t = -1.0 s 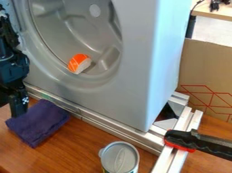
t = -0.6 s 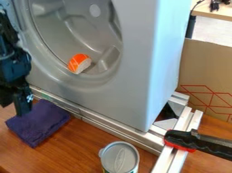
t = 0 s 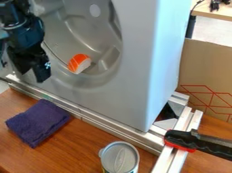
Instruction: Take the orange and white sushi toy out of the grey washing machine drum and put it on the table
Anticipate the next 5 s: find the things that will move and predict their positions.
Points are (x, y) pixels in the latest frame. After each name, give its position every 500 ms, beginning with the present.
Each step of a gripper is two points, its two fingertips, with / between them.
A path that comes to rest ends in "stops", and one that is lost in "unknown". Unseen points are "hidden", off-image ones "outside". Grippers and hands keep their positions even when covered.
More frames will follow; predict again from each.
orange and white sushi toy: (79, 64) (79, 64) (79, 64) (79, 64) (59, 72) (5, 104) (1, 127) (4, 134) stops
black robot gripper: (41, 82)/(22, 74) (60, 74)/(42, 64) (78, 74)/(61, 65) (79, 74)/(65, 67) (63, 81)/(50, 77) (9, 114)/(0, 108) (0, 139)/(0, 131) (1, 148)/(0, 139) (2, 154)/(0, 143) (1, 155)/(0, 143) (1, 152)/(0, 139)

